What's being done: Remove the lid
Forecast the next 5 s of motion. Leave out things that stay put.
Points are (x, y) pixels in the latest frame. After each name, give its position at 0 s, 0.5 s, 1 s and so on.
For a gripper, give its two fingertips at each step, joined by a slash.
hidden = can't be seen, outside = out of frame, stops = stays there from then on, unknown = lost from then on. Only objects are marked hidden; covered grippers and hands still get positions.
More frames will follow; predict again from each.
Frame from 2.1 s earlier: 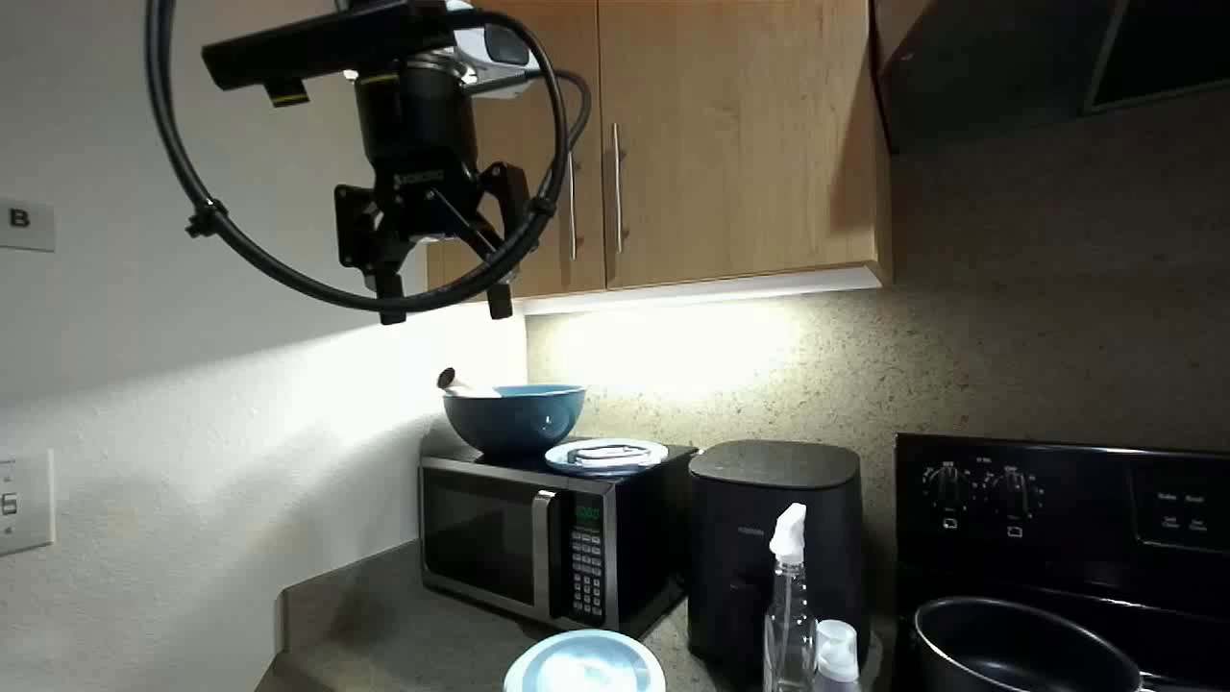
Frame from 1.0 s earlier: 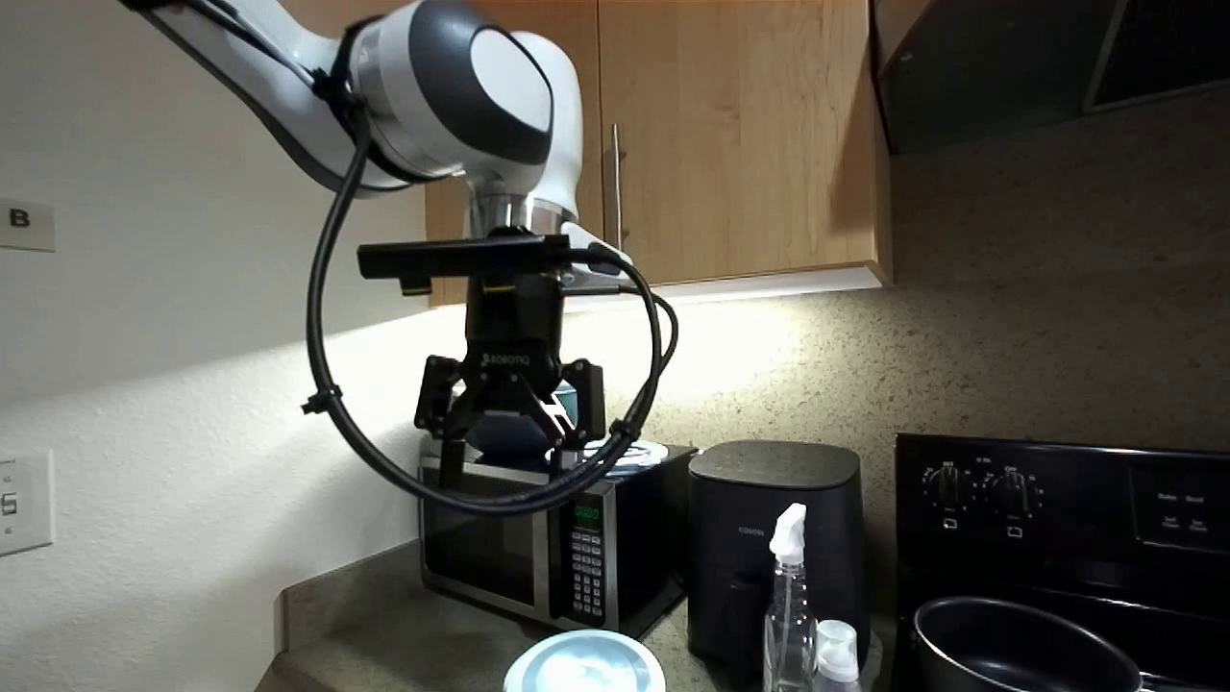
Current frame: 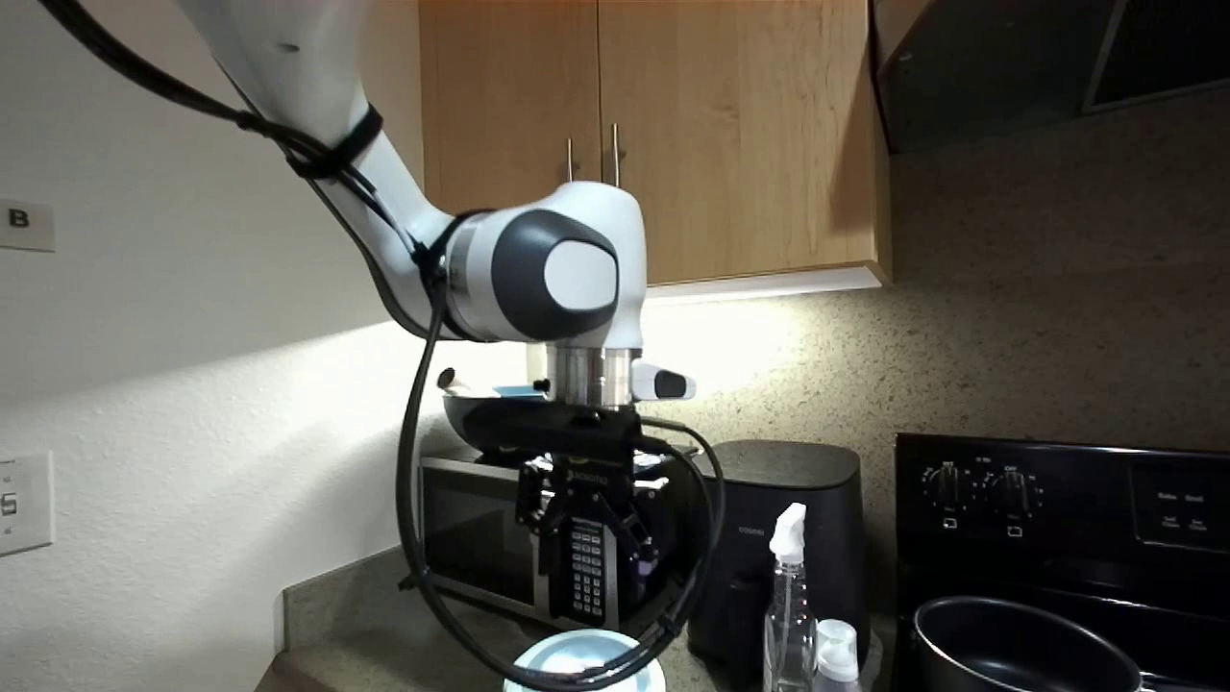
light blue bowl: (584, 690) (584, 690) (584, 690) (584, 690) (584, 690) (584, 690) (584, 690) (581, 690) (577, 690) (573, 688) (560, 680)
gripper: (633, 597)/(550, 574) (665, 690)/(583, 660) outside/(594, 669) outside outside/(547, 664) outside/(564, 678) outside outside outside outside outside

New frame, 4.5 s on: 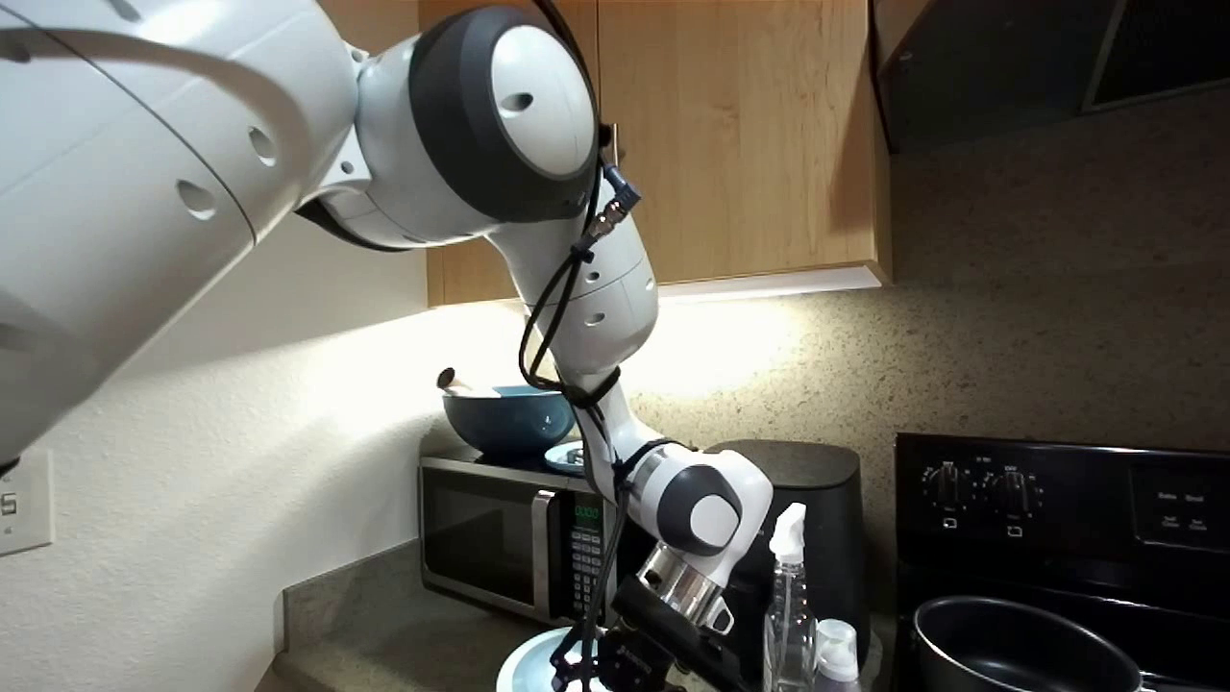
clear lid with light blue rim: (573, 680) (560, 678) (548, 676) (538, 675) (539, 675) (540, 676) (539, 676) (533, 674) (527, 673) (518, 665) (509, 661)
light blue bowl: (573, 688) (560, 680) (547, 672) (536, 665) (538, 665) (539, 665) (538, 665) (532, 663) (525, 661) (524, 646) (519, 652)
gripper: outside outside outside outside outside outside outside outside outside outside/(532, 681) (522, 677)/(512, 668)

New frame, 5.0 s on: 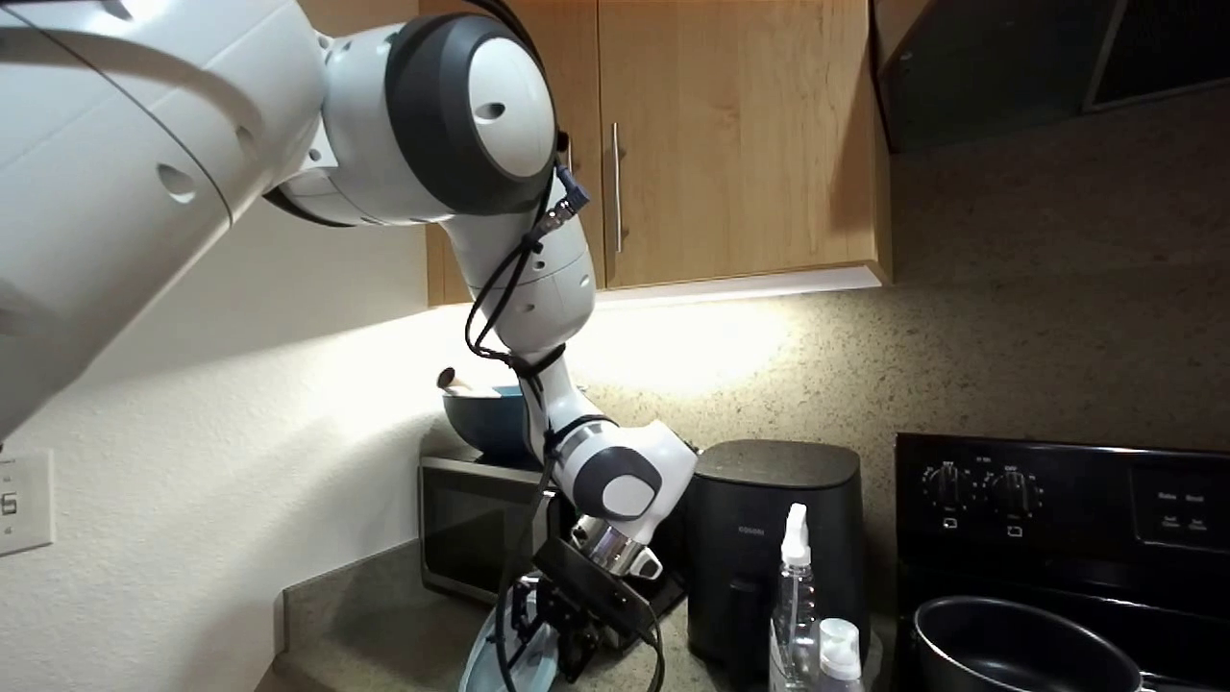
clear lid with light blue rim: (509, 661) (507, 657) (504, 653) (503, 650) (521, 653) (538, 657) (552, 659) (554, 660) (556, 665) stops
light blue bowl: (519, 652) (518, 653) (516, 654) (516, 656) (534, 661) (552, 665) (566, 669) (569, 669) (578, 675) stops
gripper: (522, 677)/(512, 668) (497, 661)/(491, 656) (493, 622)/(490, 619) (504, 622)/(501, 619) (543, 620)/(540, 617) (552, 636)/(550, 632) (550, 646)/(548, 643) (551, 644)/(549, 641) (566, 653)/(550, 632) (569, 652)/(551, 628) (577, 664)/(545, 622)

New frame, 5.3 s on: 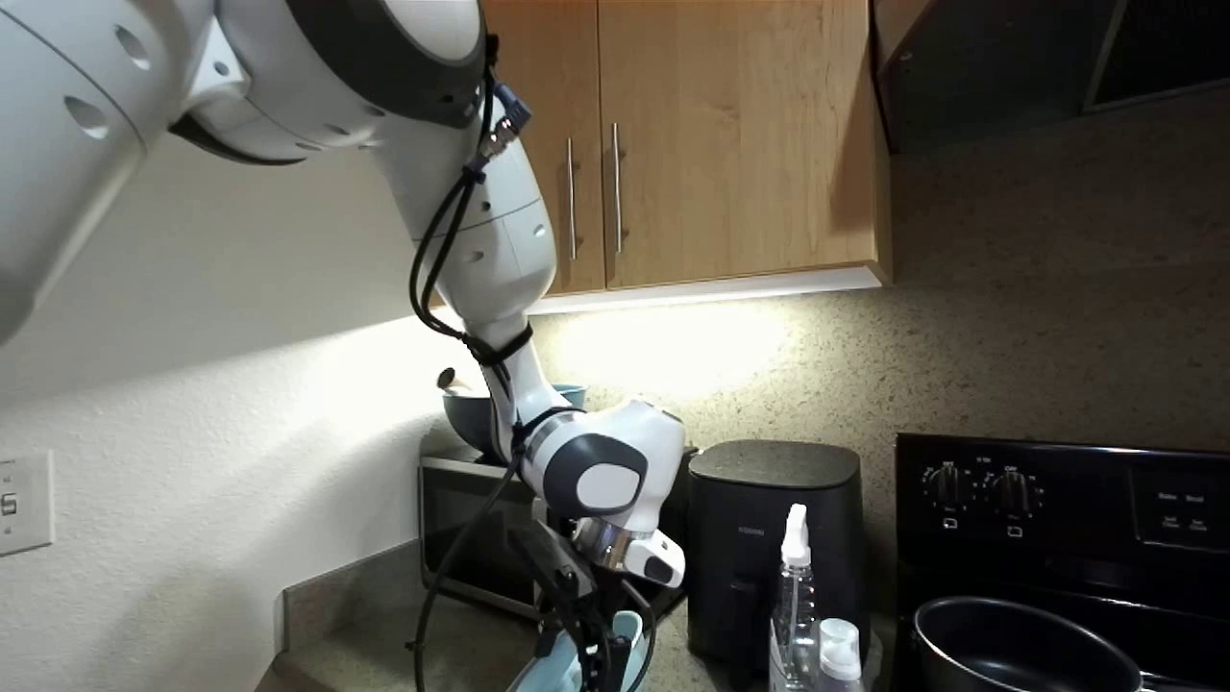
clear lid with light blue rim: (565, 669) (565, 673) (561, 678) (549, 678) (537, 665) (534, 648) (517, 641) (468, 644) (452, 642) (416, 656) (378, 675)
light blue bowl: (586, 671) (589, 667) (594, 663) (603, 661) (628, 661) (652, 670) stops
gripper: outside/(543, 660) outside/(553, 678) outside/(550, 678) outside/(530, 690) (539, 683)/(533, 668) (533, 634)/(530, 628) (513, 620)/(510, 616) (433, 658)/(430, 655) (412, 664)/(409, 661) (391, 665)/(386, 661) (368, 689)/(363, 684)

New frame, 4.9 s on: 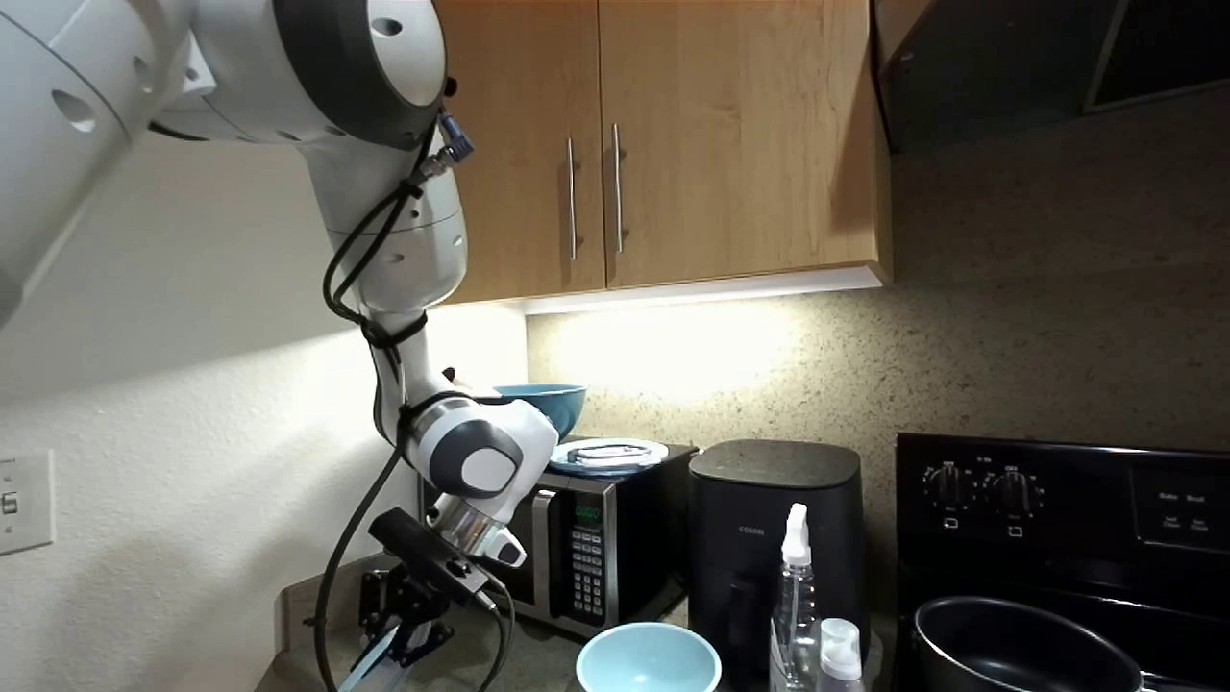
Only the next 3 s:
clear lid with light blue rim: (373, 673) (410, 687) (410, 690) (420, 646) (431, 651) (438, 671) (442, 682)
gripper: (362, 676)/(357, 672) outside outside (442, 609)/(439, 605) (477, 626)/(474, 622) (492, 659)/(474, 637) (519, 634)/(482, 606)

